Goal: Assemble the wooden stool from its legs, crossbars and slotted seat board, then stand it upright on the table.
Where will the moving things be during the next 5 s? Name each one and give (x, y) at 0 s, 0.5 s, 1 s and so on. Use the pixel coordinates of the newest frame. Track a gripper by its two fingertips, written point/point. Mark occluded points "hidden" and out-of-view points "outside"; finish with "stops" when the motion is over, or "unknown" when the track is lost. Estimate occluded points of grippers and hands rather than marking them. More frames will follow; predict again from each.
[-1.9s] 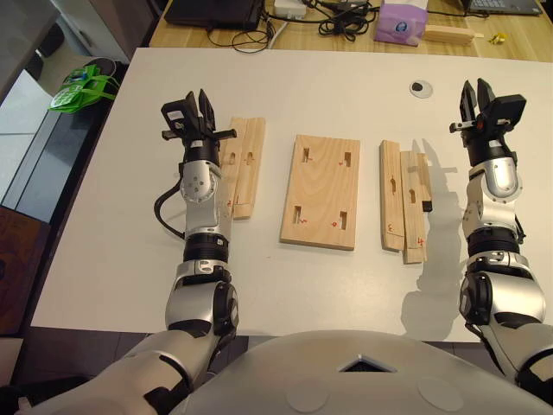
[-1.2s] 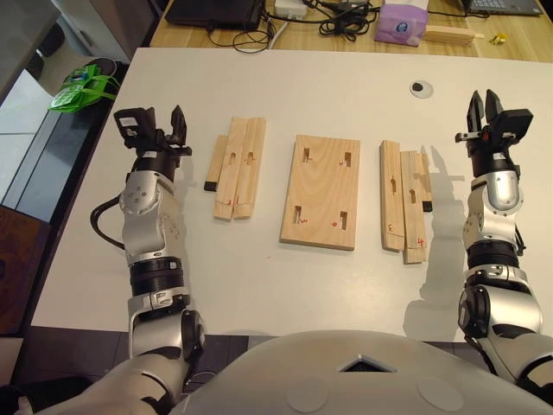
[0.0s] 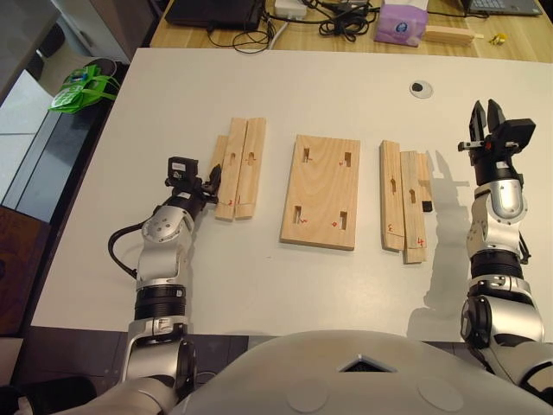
short wooden crossbar with black tip: (216, 163) (217, 164) (222, 166) (263, 55) (342, 27) (378, 34) (380, 39) (408, 34) (449, 80) (417, 163) (427, 150)
wooden leg marked 2: (232, 169) (237, 170) (243, 172) stops
wooden leg marked 1: (251, 168) (256, 168) (261, 170) stops
left gripper: (195, 166)/(219, 164) (203, 171)/(227, 171) (209, 173)/(227, 175) (247, 65)/(269, 73) (323, 32)/(344, 49) (355, 40)/(375, 61) (356, 47)/(374, 68) (327, 38)/(356, 65) (230, 46)/(275, 63) (260, 85)/(297, 105) (259, 89)/(296, 108)
right gripper: (478, 100)/(490, 99) (478, 100)/(490, 99) (491, 75)/(504, 73) (462, 14)/(480, 13) (422, 0)/(438, 0) (405, 0)/(419, 0) (406, 0)/(419, 0) (442, 6)/(455, 7) (463, 54)/(486, 61) (417, 149)/(436, 154) (430, 133)/(447, 140)

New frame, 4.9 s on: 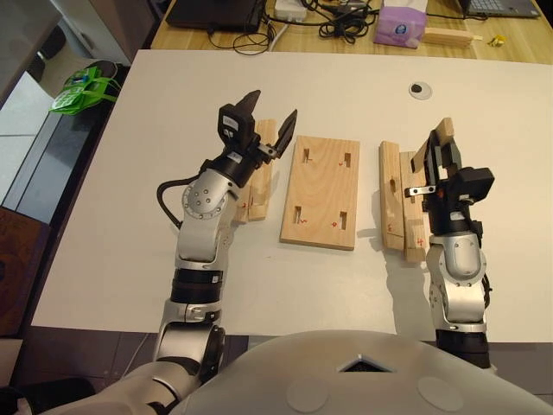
short wooden crossbar with black tip: (429, 148) (416, 161) (407, 165) (402, 163) (400, 163) (401, 165) (402, 167) (403, 162) (405, 155) stops
left gripper: (260, 90)/(296, 109) (257, 87)/(293, 106) (255, 87)/(292, 105) (255, 89)/(292, 107) (255, 93)/(291, 109) (254, 96)/(290, 112) (254, 100)/(289, 115) (254, 103)/(288, 118) (253, 107)/(288, 120) stops
right gripper: (433, 131)/(450, 137) (419, 145)/(435, 151) (410, 150)/(426, 156) (404, 149)/(420, 155) (402, 149)/(417, 155) (403, 150)/(419, 156) (405, 152)/(420, 158) (407, 146)/(422, 152) (409, 139)/(424, 145) stops

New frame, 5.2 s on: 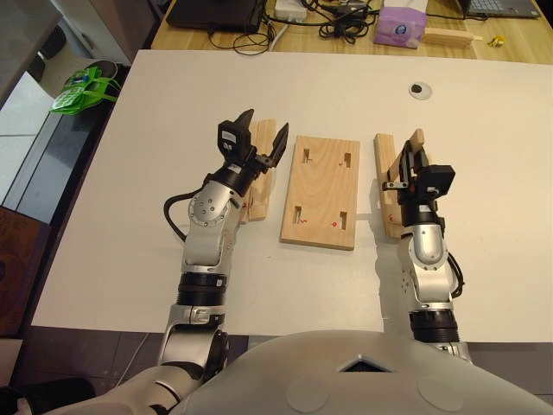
short wooden crossbar with black tip: (404, 156) (398, 154) (399, 153) (401, 152) (400, 147) stops
wooden leg marked 3: (389, 185) (384, 185) (384, 184) (385, 184) (385, 180) (385, 176) stops
left gripper: (253, 109)/(288, 122) (252, 109)/(287, 121) (250, 112)/(285, 120) (248, 116)/(282, 120) (241, 125)/(274, 125) (235, 133)/(268, 130) (234, 133)/(267, 131) (231, 135)/(264, 133) (226, 137)/(258, 135) stops
right gripper: (407, 140)/(422, 146) (399, 139)/(414, 145) (421, 89)/(448, 92) (450, 25)/(492, 26) (413, 101)/(447, 95) (403, 72)/(439, 63) (391, 58)/(424, 48) (397, 113)/(425, 102) (438, 151)/(467, 137) (421, 166)/(449, 151) (404, 181)/(430, 165)

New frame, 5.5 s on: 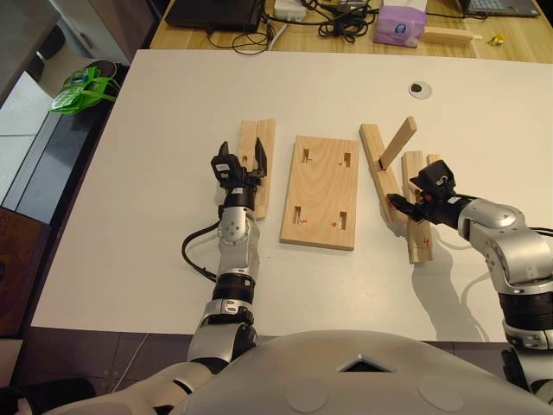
short wooden crossbar with black tip: (398, 144) (389, 150) (352, 177) (357, 167) (366, 117) (354, 93) (334, 99) (323, 116) (328, 109) (331, 69) (314, 53)
wooden leg marked 3: (383, 174) (383, 172) (387, 169) (388, 155) (394, 94) (377, 57) (350, 60) (333, 79) (330, 77) (312, 55) (276, 49)
wooden leg marked 4: (417, 206) (423, 207) (445, 210) stops
short wooden crossbar with black tip: (438, 182) (441, 183) (455, 185) (456, 185) (457, 185) (457, 185) (457, 185) hidden hidden hidden (457, 185)
left gripper: (226, 141)/(257, 137) (225, 141)/(257, 137) (223, 143)/(255, 138) (218, 128)/(249, 121) (202, 53)/(230, 41) (235, 9)/(264, 3) (274, 0)/(300, 0) (291, 0)/(307, 0) (295, 0)/(305, 0) (267, 0)/(277, 0) (220, 0)/(233, 0)
right gripper: (387, 195)/(411, 179) (379, 201)/(400, 186) (393, 205)/(414, 191) (395, 190)/(417, 181) (397, 149)/(426, 144) (383, 125)/(415, 116) (362, 130)/(395, 118) (349, 145)/(380, 133) (349, 150)/(378, 135) (351, 165)/(375, 140) (361, 210)/(371, 179)

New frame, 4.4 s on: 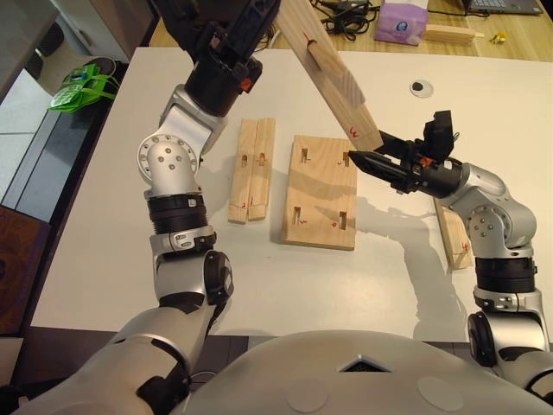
short wooden crossbar with black tip: (335, 73) (315, 54) (310, 52) (305, 50) (302, 75) (299, 119) (302, 127) (294, 131) (290, 133) (300, 141) (308, 143)
wooden leg marked 2: (243, 170) (243, 170) (241, 171) (239, 171) (237, 170) (235, 168) (235, 168) (232, 167) (230, 166) (230, 166) hidden
wooden leg marked 1: (262, 169) (262, 169) (260, 169) (258, 169) (255, 169) (254, 168) (253, 168) (250, 167) (249, 167) (249, 167) hidden
slotted wooden seat board: (321, 192) (321, 192) (316, 178) (311, 164) (310, 158) (310, 157) (310, 156) (308, 156) (308, 156) (311, 155) (318, 154)
wooden leg marked 3: (320, 56) (279, 49) (265, 50) (252, 50) (247, 69) (248, 99) (247, 104) (240, 107) (237, 109) (249, 116) (259, 118)
left gripper: (278, 0)/(288, 0) (221, 0)/(234, 0) (214, 1)/(227, 0) (207, 3)/(220, 0) (211, 26)/(228, 23) (223, 64)/(244, 62) (223, 72)/(244, 70) (217, 78)/(238, 75) (214, 81)/(237, 78) (229, 92)/(251, 90) (241, 96)/(262, 95)
right gripper: (347, 153)/(375, 130) (366, 213)/(377, 180) (339, 197)/(347, 175) (312, 181)/(318, 171) (340, 165)/(346, 160) (405, 149)/(413, 145) (428, 146)/(436, 144) stops

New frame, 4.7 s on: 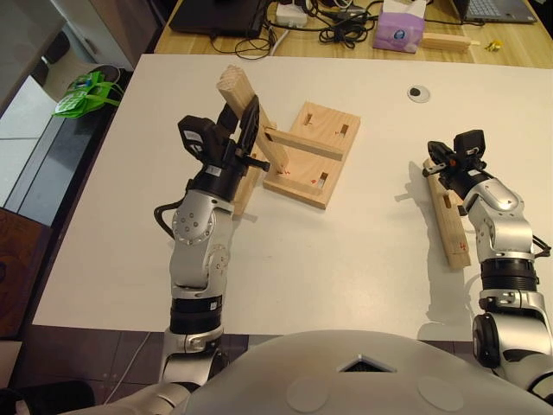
short wooden crossbar with black tip: (303, 144) (312, 143) (321, 141) (328, 139) (333, 139) (338, 139) (341, 138) stops
slotted wooden seat board: (313, 155) (321, 154) (329, 152) (337, 151) (341, 151) (344, 151) stops
wooden leg marked 3: (254, 118) (263, 118) (272, 117) (280, 117) (285, 116) (291, 115) (294, 113) stops
left gripper: (235, 97)/(257, 95) (244, 96)/(266, 94) (254, 95)/(275, 94) (262, 94)/(283, 93) (268, 94)/(289, 93) (275, 94)/(295, 93) (266, 92)/(291, 93) (236, 88)/(270, 95) (204, 98)/(243, 107) (197, 142)/(228, 151) (233, 157)/(259, 171)

